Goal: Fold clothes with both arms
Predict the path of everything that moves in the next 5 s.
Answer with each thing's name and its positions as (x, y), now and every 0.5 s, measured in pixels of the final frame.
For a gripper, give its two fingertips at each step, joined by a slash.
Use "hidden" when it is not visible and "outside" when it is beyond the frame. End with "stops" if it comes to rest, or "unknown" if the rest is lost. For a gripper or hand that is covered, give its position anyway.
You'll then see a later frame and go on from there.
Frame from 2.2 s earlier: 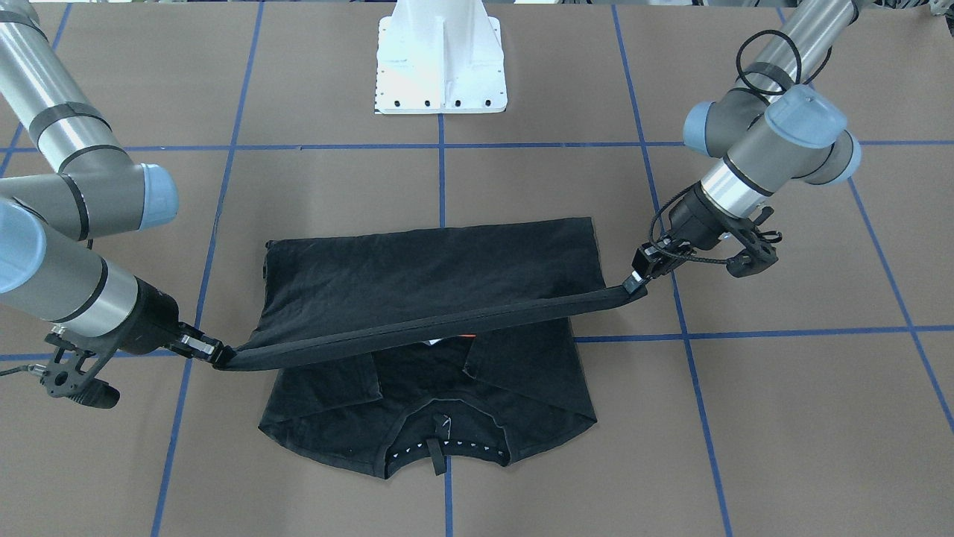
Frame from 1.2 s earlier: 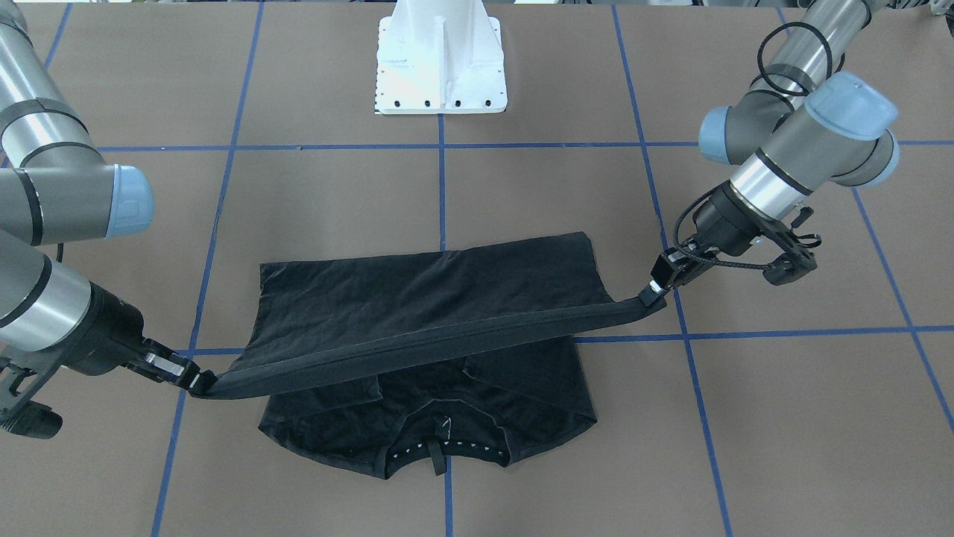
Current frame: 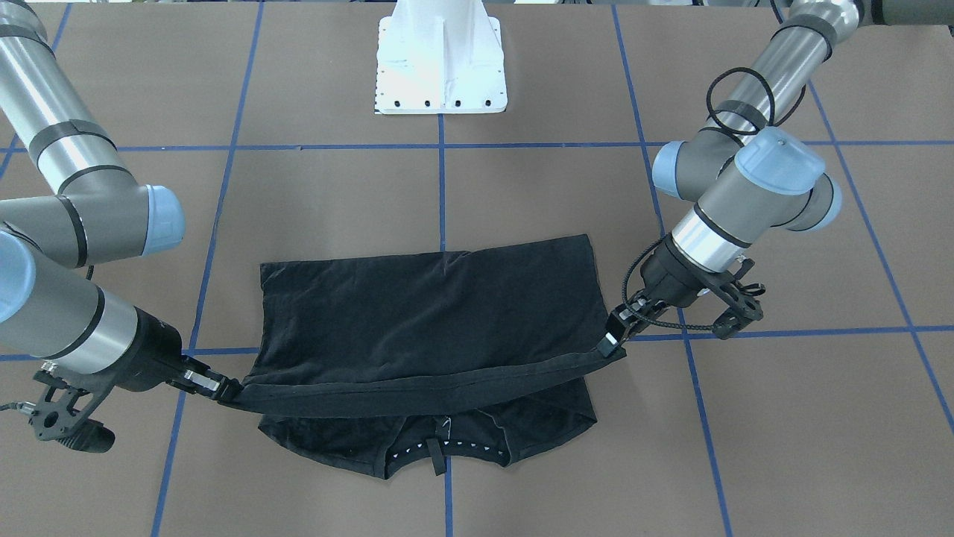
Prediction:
black T-shirt: (429, 351) (429, 351) (430, 351) (430, 352) (431, 352) (431, 352) (431, 352) (424, 330) (417, 308) (416, 274) (420, 245)
robot's left gripper: (604, 351)/(603, 351) (600, 352)/(600, 353) (611, 352)/(602, 356) (637, 344)/(608, 359) (632, 327)/(601, 342) (630, 317)/(597, 332) (631, 317)/(598, 331) (631, 318)/(599, 332) (632, 318)/(600, 333) (634, 317)/(602, 332) (636, 310)/(604, 324)
robot's right gripper: (232, 393)/(231, 392) (242, 390)/(240, 389) (257, 395)/(234, 385) (262, 389)/(214, 369) (277, 308)/(232, 298) (289, 277)/(244, 271) (291, 275)/(260, 271) (279, 271)/(276, 271) (290, 208)/(288, 209) (342, 112)/(340, 112) (374, 79)/(371, 80)

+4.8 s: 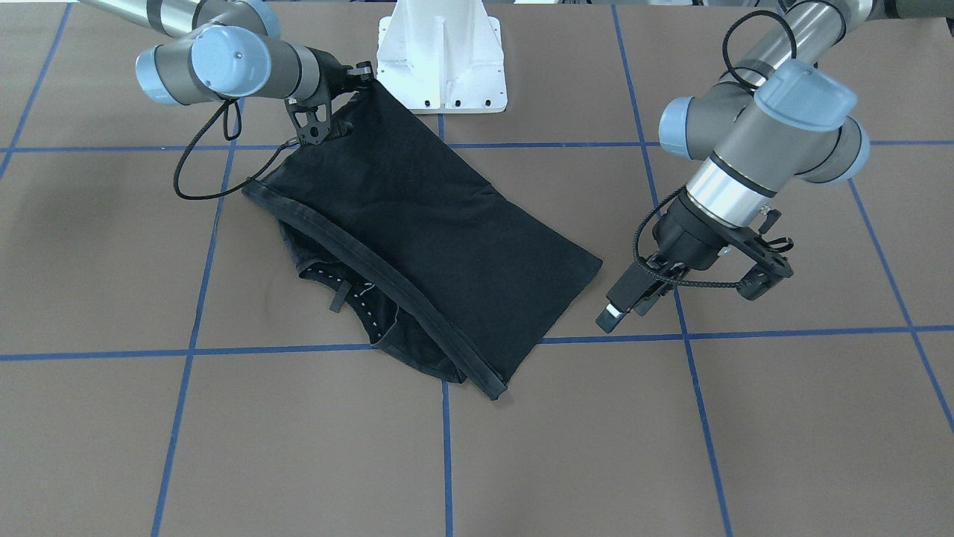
black T-shirt: (420, 245) (420, 245) (420, 246) (420, 246) (420, 246) (420, 246) (423, 249) (434, 263) (446, 277) (454, 294) (456, 311)
robot's left gripper: (635, 313)/(603, 327) (629, 296)/(597, 308) (629, 270)/(598, 281) (619, 274)/(587, 287) (609, 270)/(576, 283) (603, 268)/(572, 280) (594, 271)/(574, 279) (584, 276)/(583, 276) (607, 319)/(606, 319) (605, 397)/(604, 398) (571, 434)/(569, 435)
robot's right gripper: (367, 85)/(366, 85) (375, 90)/(355, 96) (355, 136)/(310, 145) (351, 155)/(305, 164) (348, 159)/(302, 168) (346, 161)/(300, 169) (345, 160)/(300, 169) (345, 160)/(299, 169) (345, 161)/(300, 170) (345, 162)/(300, 171) (342, 169)/(296, 177)

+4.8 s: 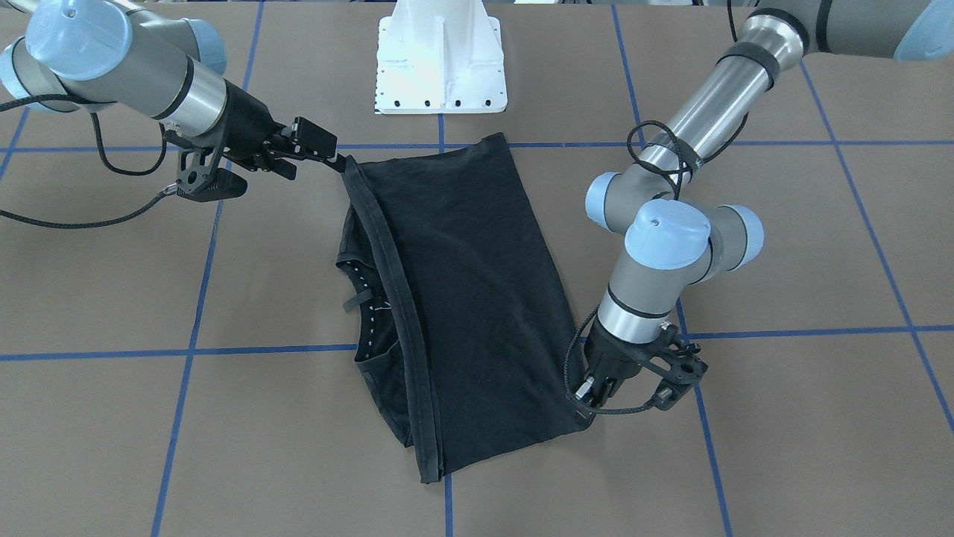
robot's left gripper: (583, 422)/(582, 423) (562, 447)/(561, 448) (552, 455)/(550, 456) (573, 451)/(540, 468) (638, 397)/(589, 412) (676, 324)/(628, 330) (680, 313)/(633, 318) (678, 312)/(630, 317) (675, 311)/(627, 316) stops
robot's right gripper: (343, 167)/(298, 175) (341, 170)/(295, 178) (339, 170)/(294, 178) (344, 185)/(297, 193) (365, 204)/(314, 217) (384, 218)/(330, 233) (412, 252)/(360, 265) (404, 265)/(354, 277) (391, 274)/(341, 286) (344, 290)/(292, 304) (302, 283)/(246, 300)

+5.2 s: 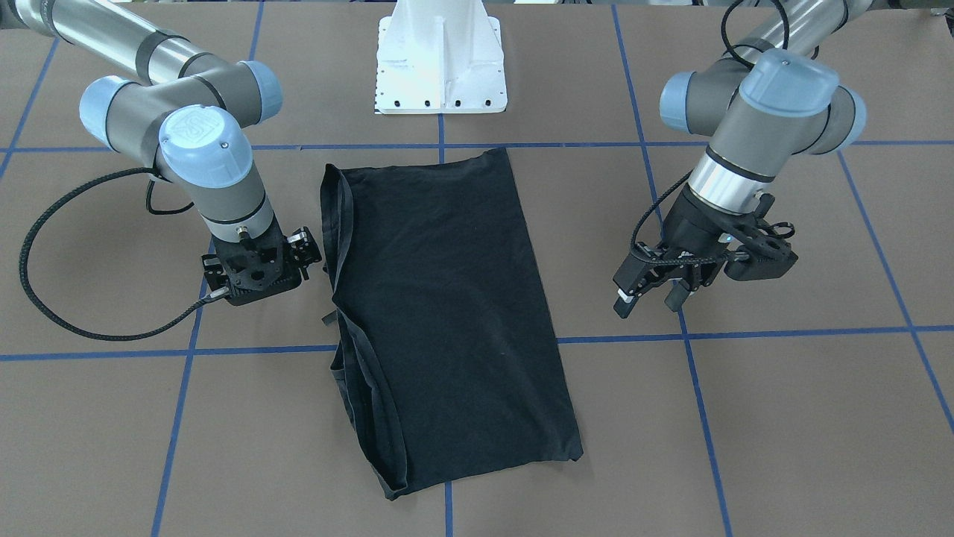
robot's left gripper: (668, 309)/(621, 314) (665, 305)/(618, 310) (666, 305)/(619, 311) (663, 303)/(617, 308) (658, 301)/(612, 305) (655, 300)/(608, 304) (652, 299)/(604, 301) (651, 298)/(602, 298) (652, 295)/(601, 291) (650, 292)/(598, 287) (647, 291)/(595, 286)
robot's right gripper: (305, 275)/(249, 293) (344, 234)/(291, 249) (361, 212)/(311, 223) (353, 216)/(304, 225) (338, 229)/(287, 238) (313, 240)/(261, 248) (325, 251)/(269, 261) (360, 301)/(302, 315) (366, 344)/(310, 360) (376, 347)/(321, 363) (380, 342)/(327, 358)

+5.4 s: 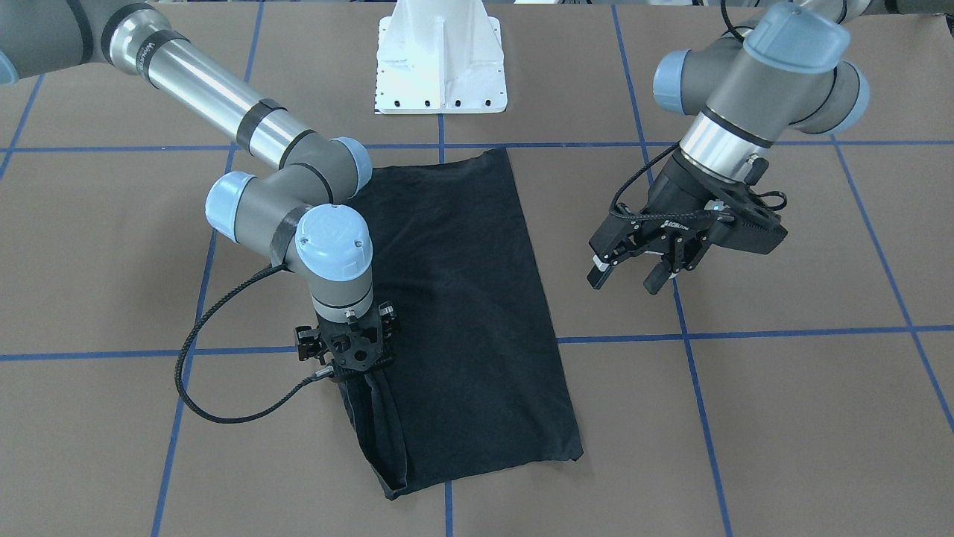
robot's left gripper: (647, 291)/(595, 285) (644, 290)/(593, 284) (641, 290)/(588, 284) (641, 290)/(589, 284) (643, 291)/(591, 285) (642, 292)/(590, 287) (642, 292)/(590, 286) (639, 285)/(588, 278) (621, 225)/(576, 216) (566, 183)/(528, 178) (530, 162)/(496, 162)
robot's right gripper: (378, 343)/(325, 359) (352, 357)/(297, 376) (312, 371)/(255, 392) (323, 376)/(264, 399) (361, 377)/(304, 400) (356, 385)/(300, 406) (342, 397)/(285, 417) (345, 398)/(285, 419) (327, 349)/(268, 366) (273, 270)/(216, 284) (274, 221)/(220, 233)

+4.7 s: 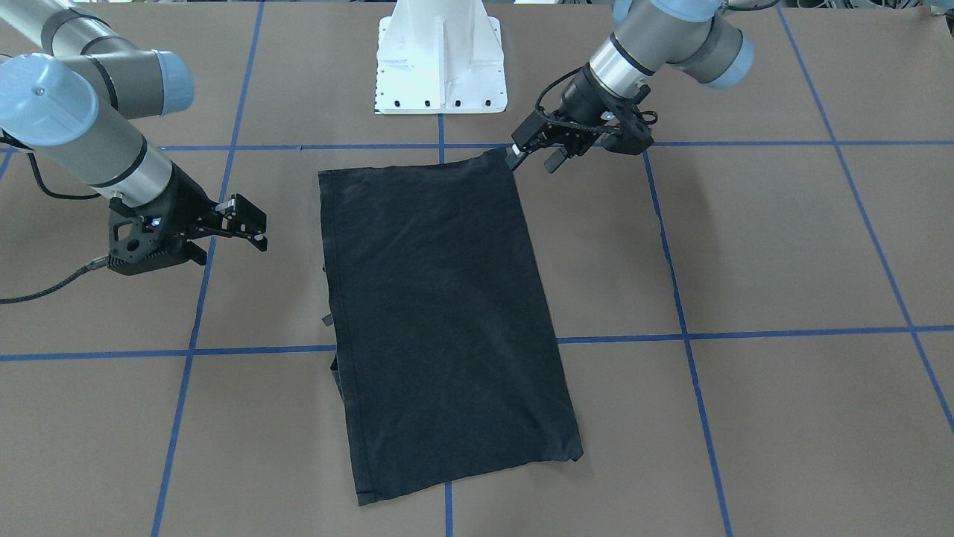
robot's left gripper: (546, 172)/(510, 168) (526, 161)/(493, 163) (518, 150)/(485, 154) (509, 148)/(480, 151) (505, 150)/(478, 152) (503, 150)/(476, 153) (504, 151)/(477, 154) (502, 152)/(477, 155) (490, 154)/(483, 155) stops
robot's right gripper: (265, 248)/(210, 261) (281, 210)/(228, 222) (287, 193)/(237, 204) (289, 191)/(239, 202) (289, 192)/(239, 203) (289, 193)/(239, 204) (289, 192)/(240, 204) (290, 192)/(240, 204) (288, 193)/(239, 204) (289, 193)/(239, 204) (305, 189)/(257, 197)

